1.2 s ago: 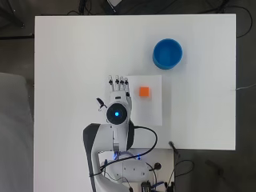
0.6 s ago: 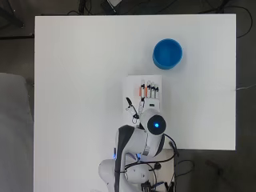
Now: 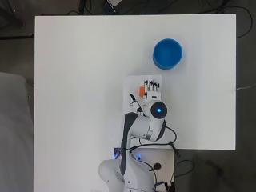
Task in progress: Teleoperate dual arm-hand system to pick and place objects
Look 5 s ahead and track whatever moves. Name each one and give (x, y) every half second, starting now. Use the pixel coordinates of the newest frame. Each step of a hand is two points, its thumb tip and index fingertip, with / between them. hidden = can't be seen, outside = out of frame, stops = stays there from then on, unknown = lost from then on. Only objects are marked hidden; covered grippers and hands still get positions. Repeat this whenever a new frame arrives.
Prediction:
orange cube: (144, 92) (144, 92) (143, 91) (141, 82) (144, 67) (156, 54) (164, 44) (168, 41) (168, 44) (167, 49) (167, 50)
five-fingered robot hand: (131, 95)/(146, 80) (130, 90)/(141, 75) (136, 93)/(144, 80) (142, 88)/(144, 76) (146, 73)/(146, 60) (157, 60)/(157, 46) (166, 50)/(166, 37) (169, 46)/(170, 35) (174, 44)/(183, 30) (163, 44)/(180, 24) (121, 53)/(133, 27)

